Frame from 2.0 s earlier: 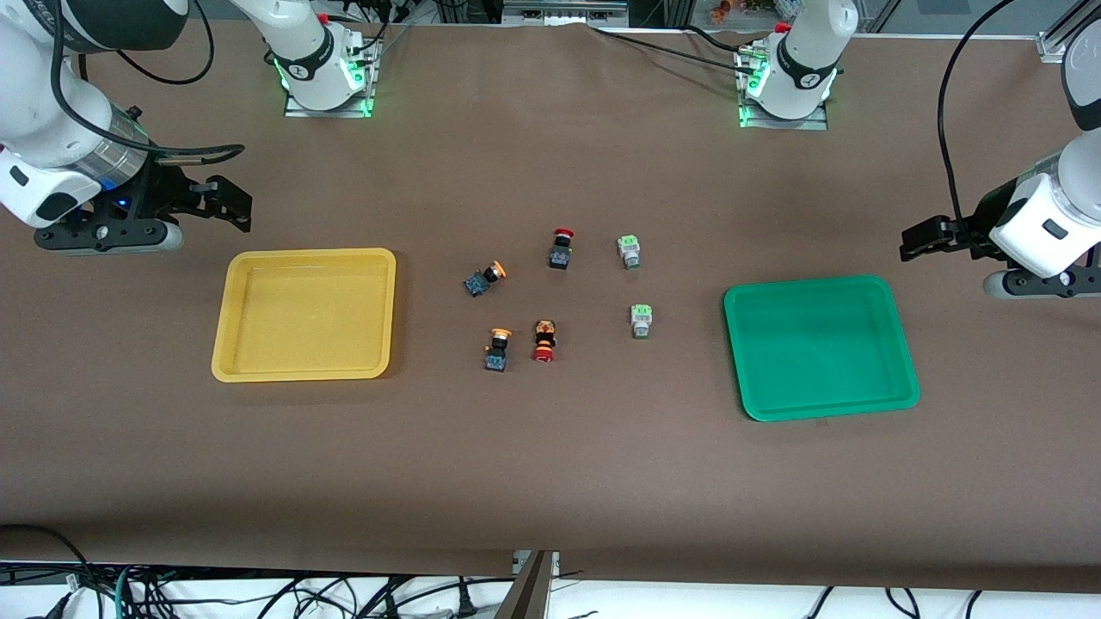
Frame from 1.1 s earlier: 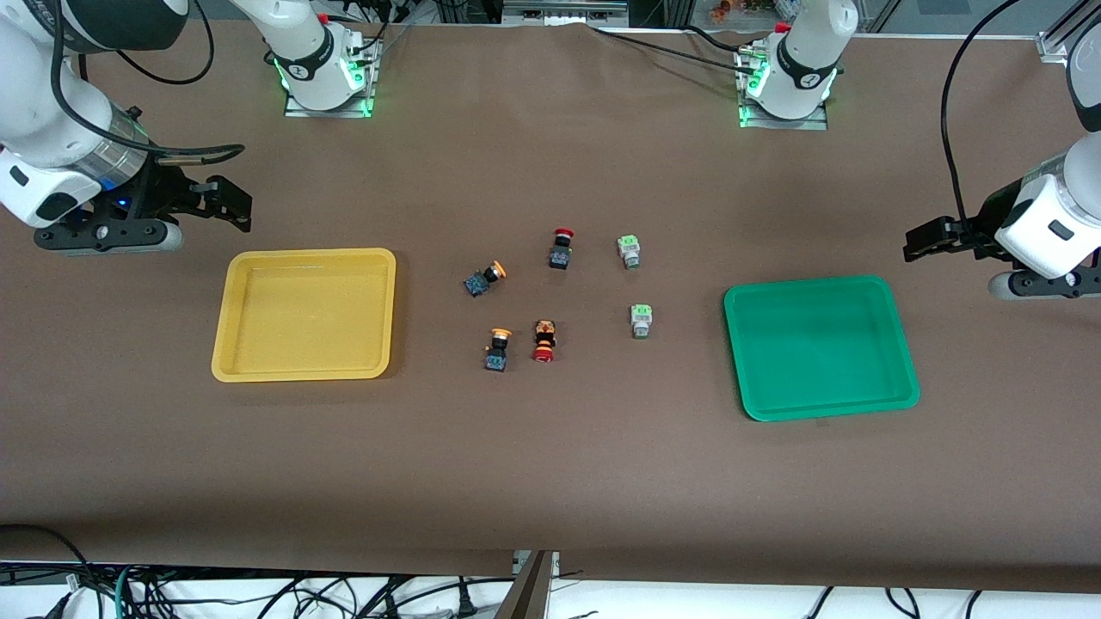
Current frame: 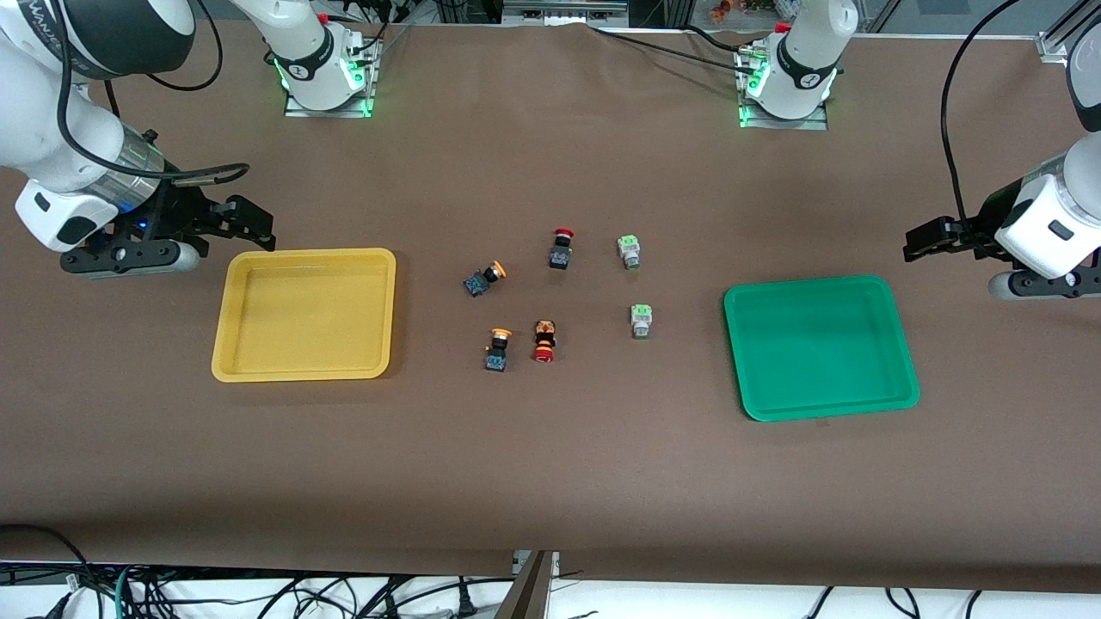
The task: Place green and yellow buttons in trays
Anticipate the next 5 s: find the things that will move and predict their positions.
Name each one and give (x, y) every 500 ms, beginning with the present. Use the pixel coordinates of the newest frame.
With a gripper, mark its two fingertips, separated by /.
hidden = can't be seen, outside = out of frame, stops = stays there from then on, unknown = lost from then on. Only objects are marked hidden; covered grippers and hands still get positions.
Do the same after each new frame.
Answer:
yellow button with dark base: (497, 349) (497, 349) (497, 349) (497, 349) (497, 349) (497, 349) (497, 349) (497, 349) (473, 355) (409, 347) (322, 325)
green button with grey body: (640, 320) (640, 320) (640, 320) (640, 320) (640, 320) (640, 320) (640, 320) (640, 320) (640, 320) (647, 327) (701, 350)
robot's left gripper: (907, 254)/(972, 252) (907, 254)/(972, 252) (909, 263)/(975, 261) (871, 263)/(936, 263) (762, 303)/(817, 302) (686, 310)/(735, 308) (645, 299)/(691, 302) (624, 299)/(669, 301) (620, 307)/(662, 309) (630, 315)/(649, 316) (688, 343)/(708, 345)
robot's right gripper: (208, 251)/(270, 246) (222, 264)/(280, 259) (234, 272)/(292, 267) (264, 284)/(322, 275) (283, 288)/(340, 281) (411, 310)/(459, 316) (473, 334)/(514, 345) (482, 344)/(518, 353) (466, 358)/(485, 361) (397, 351)/(419, 350) (300, 325)/(323, 322)

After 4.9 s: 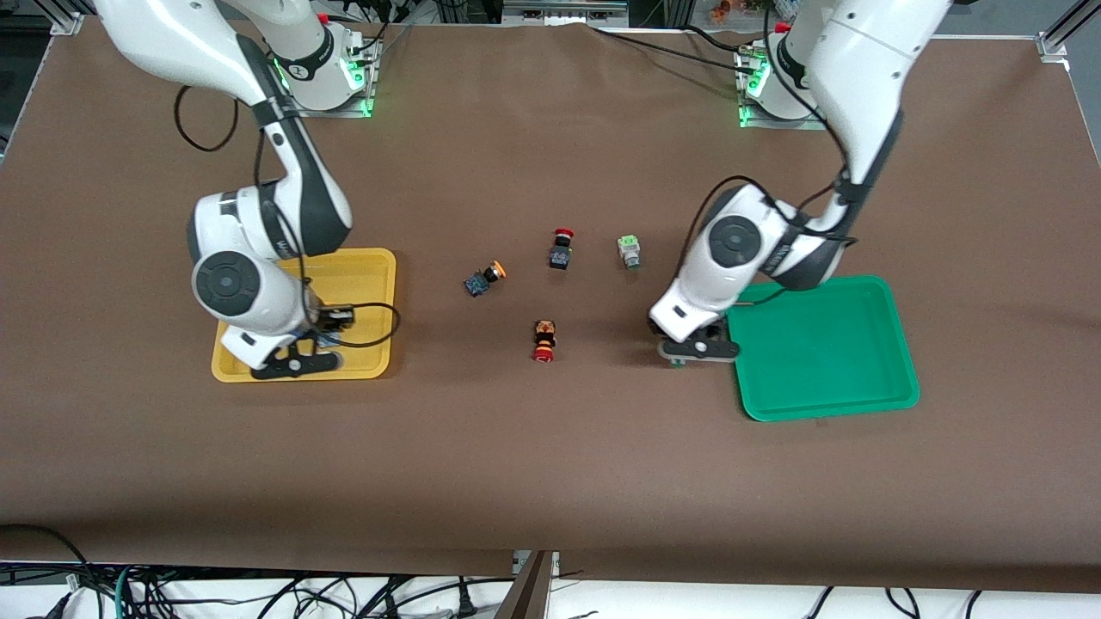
yellow button with dark base: (329, 327) (299, 319) (307, 317) hidden (311, 316) (311, 316) (311, 316) hidden hidden (311, 316) (311, 316)
yellow button with dark base: (483, 279) (483, 279) (483, 279) (483, 279) (483, 279) (483, 279) (457, 287) (406, 304) (358, 320) stops
green button with grey body: (678, 349) (781, 354) (829, 334) (843, 322) stops
robot's left gripper: (664, 338)/(684, 339) (769, 345)/(791, 349) (843, 326)/(862, 331) (835, 311)/(856, 316) (808, 320)/(853, 330) (716, 305)/(759, 310) (641, 273)/(685, 275) (615, 250)/(658, 251) (608, 240)/(650, 239) (612, 244)/(640, 241) (626, 261)/(645, 259)
robot's right gripper: (316, 330)/(339, 327) (287, 322)/(308, 319) (297, 319)/(328, 316) (352, 293)/(391, 299) (441, 262)/(475, 278) (468, 266)/(499, 281) (460, 280)/(476, 288) (358, 307)/(377, 310) (343, 318)/(368, 320) (313, 322)/(359, 323) (222, 235)/(284, 233)

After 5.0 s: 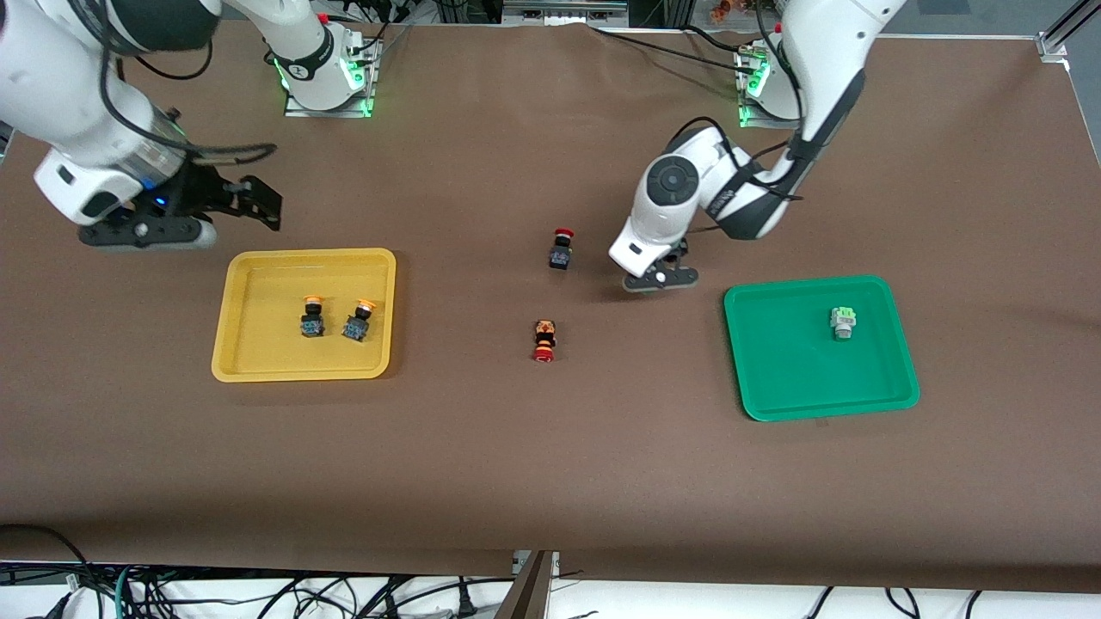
robot's left gripper: (630, 264)/(650, 262) (732, 314)/(753, 316) (771, 320)/(791, 323) (769, 336)/(818, 342) (831, 306)/(892, 310) (881, 255)/(948, 253) (893, 249)/(960, 247) stops
robot's right gripper: (215, 230)/(277, 228) (194, 228)/(257, 224) (186, 239)/(251, 235) (189, 243)/(254, 239) (190, 245)/(255, 240) (192, 256)/(257, 251) stops

